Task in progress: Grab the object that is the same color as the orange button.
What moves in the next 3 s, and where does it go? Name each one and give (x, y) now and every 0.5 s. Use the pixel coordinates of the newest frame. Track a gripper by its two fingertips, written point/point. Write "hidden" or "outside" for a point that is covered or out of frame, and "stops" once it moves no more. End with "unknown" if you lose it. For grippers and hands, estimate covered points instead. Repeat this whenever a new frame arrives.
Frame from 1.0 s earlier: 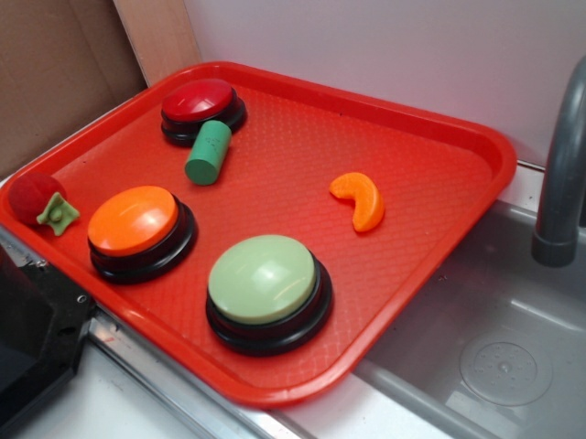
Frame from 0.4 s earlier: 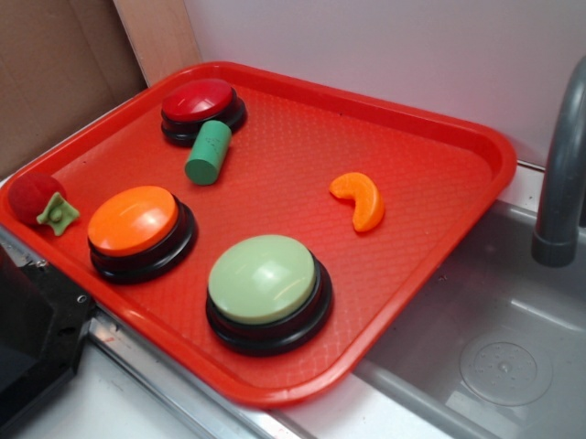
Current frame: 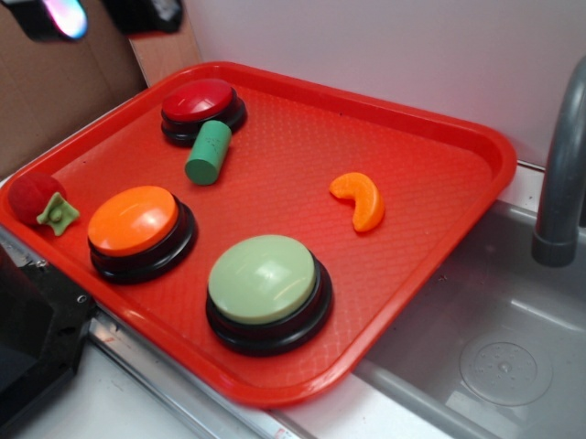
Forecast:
orange toy fruit slice: (361, 199) (361, 199) (361, 199) (362, 199) (369, 198) (367, 185) (342, 154)
robot's right gripper: (88, 53)/(160, 48) (238, 128)/(324, 115) (323, 197)/(405, 181) (357, 231)/(437, 219) (375, 233)/(427, 224) (375, 230)/(419, 224) (321, 141)/(365, 141)

